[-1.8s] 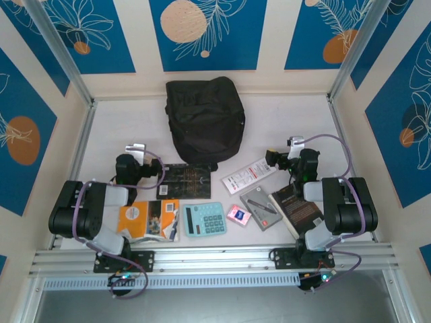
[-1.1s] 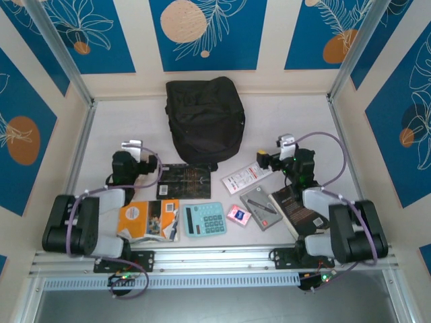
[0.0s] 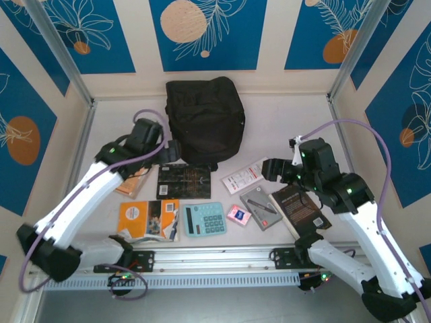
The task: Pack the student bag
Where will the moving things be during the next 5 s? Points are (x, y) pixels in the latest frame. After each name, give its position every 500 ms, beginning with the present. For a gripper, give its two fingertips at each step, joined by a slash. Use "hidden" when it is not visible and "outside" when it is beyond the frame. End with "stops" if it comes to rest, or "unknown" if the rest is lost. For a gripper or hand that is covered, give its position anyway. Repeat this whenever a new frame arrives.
black backpack: (205, 122) (205, 122) (205, 122) (209, 127) (213, 131) (208, 150) (200, 160) (197, 161) (197, 161) (197, 161) (201, 161)
robot's left gripper: (147, 153)/(174, 149) (188, 163)/(205, 148) (204, 152)/(206, 150) (205, 130)/(205, 130) (205, 143)/(205, 143) (181, 171)/(181, 171) (144, 179)/(156, 178) (168, 176)/(181, 173) (203, 176)/(215, 176) (214, 178)/(224, 177) (225, 180)/(225, 180)
robot's right gripper: (266, 165)/(288, 167) (271, 167)/(288, 179) (274, 170)/(284, 181) (274, 165)/(285, 174) (273, 159)/(286, 166) (266, 159)/(280, 167) (251, 160)/(263, 170) (232, 173)/(241, 181) (231, 174)/(232, 174) (231, 171)/(231, 171) (234, 172)/(234, 172)

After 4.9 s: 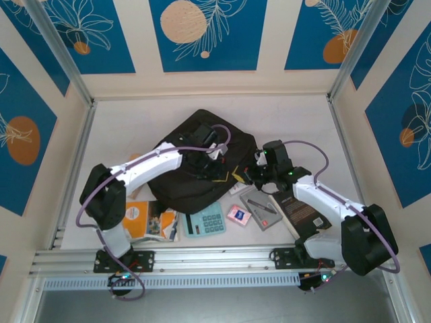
black backpack: (201, 161) (204, 161) (208, 161) (213, 160) (215, 160) stops
robot's left gripper: (225, 180)/(225, 180) (215, 177)/(215, 177) (206, 180)/(206, 180) (197, 183)/(197, 183) (201, 183)/(201, 183) (202, 186)/(202, 186) (206, 185)/(206, 185) (210, 186)/(220, 184) (207, 192)/(218, 183) (209, 195)/(219, 185) (210, 196)/(218, 189)
robot's right gripper: (234, 173)/(234, 173) (238, 172)/(238, 172) (242, 172)/(242, 172) (249, 170)/(249, 170) (246, 165)/(256, 175) (231, 182)/(242, 193) (232, 187)/(232, 188) (233, 186)/(234, 186) (236, 188)/(236, 188) (234, 186)/(234, 186) (232, 188)/(232, 188)

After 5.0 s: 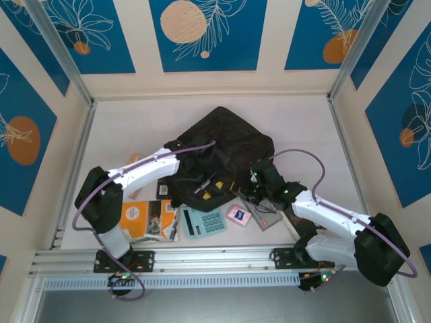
black backpack: (218, 159) (218, 159) (222, 157) (226, 154) (232, 150) (236, 147) (241, 142) (242, 143) (242, 146) (240, 146) (235, 142)
robot's left gripper: (210, 196)/(219, 189) (215, 193)/(216, 192) (213, 182)/(213, 182) (207, 179)/(207, 179) (195, 175)/(195, 175) (200, 168)/(200, 168) (227, 157)/(227, 157) (230, 160)/(230, 160) (217, 166)/(217, 166) (196, 168)/(196, 168) (198, 172)/(198, 172)
robot's right gripper: (232, 188)/(232, 188) (231, 188)/(231, 188) (233, 185)/(234, 185) (237, 179)/(237, 179) (243, 174)/(243, 174) (238, 162)/(250, 171) (245, 167)/(256, 181) (242, 167)/(246, 174) (244, 177)/(244, 177) (249, 185)/(249, 185) (246, 168)/(250, 170)

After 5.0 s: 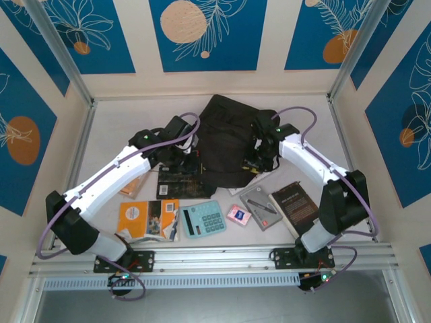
robot's left gripper: (199, 172)/(199, 172) (215, 169)/(215, 169) (216, 170)/(216, 170) (209, 170)/(209, 170) (197, 166)/(197, 166) (204, 167)/(213, 167) (217, 167)/(228, 169) (217, 172)/(228, 175) (221, 176)/(224, 178) (219, 175)/(219, 175) (213, 172)/(213, 172)
robot's right gripper: (246, 167)/(251, 169) (249, 162)/(261, 169) (237, 164)/(245, 178) (240, 175)/(242, 178) (249, 183)/(250, 183) (250, 186)/(251, 186) (249, 186)/(250, 187) (248, 186)/(249, 187) (248, 186)/(248, 187) (249, 185)/(249, 186) (249, 183)/(250, 183)

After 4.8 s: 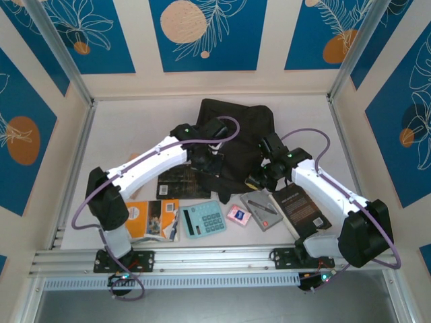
black backpack: (236, 147) (235, 146) (235, 145) (237, 144) (240, 142) (241, 142) (241, 143) (238, 143) (229, 140) (219, 143) (204, 155)
robot's left gripper: (214, 170)/(214, 170) (206, 170)/(206, 170) (201, 164)/(201, 164) (227, 164)/(227, 164) (231, 161)/(231, 161) (235, 162)/(235, 162) (226, 162)/(226, 162) (210, 157)/(210, 157) (197, 148)/(197, 148) (181, 137)/(181, 137) (172, 172)/(172, 172)
robot's right gripper: (249, 183)/(250, 184) (250, 183)/(250, 183) (256, 180)/(256, 180) (264, 157)/(276, 164) (253, 166)/(264, 184) (250, 167)/(254, 175) (255, 176)/(255, 176) (257, 178)/(257, 178) (256, 176)/(256, 176) (243, 157)/(243, 157) (238, 170)/(249, 176)

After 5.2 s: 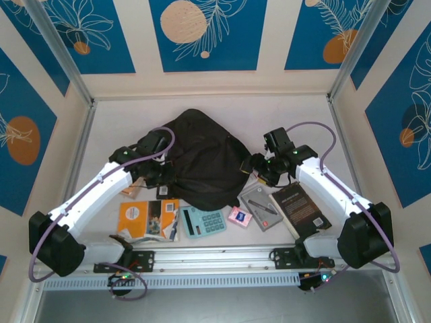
black backpack: (199, 159) (199, 159) (199, 159) (199, 159) (198, 157) (196, 152) (198, 148) stops
robot's left gripper: (172, 180)/(172, 180) (163, 164)/(175, 163) (193, 146)/(207, 152) (198, 147)/(210, 155) (207, 147)/(207, 147) (201, 133)/(201, 133) (200, 120)/(200, 120) (199, 117)/(199, 117) (198, 120)/(198, 120) stops
robot's right gripper: (244, 170)/(258, 179) (244, 175)/(254, 182) (248, 174)/(258, 180) (254, 177)/(264, 184) (254, 177)/(261, 182) (248, 163)/(255, 168) (247, 155)/(256, 161) (243, 136)/(251, 146) (241, 132)/(248, 143) (245, 129)/(250, 140) (252, 135)/(255, 147)

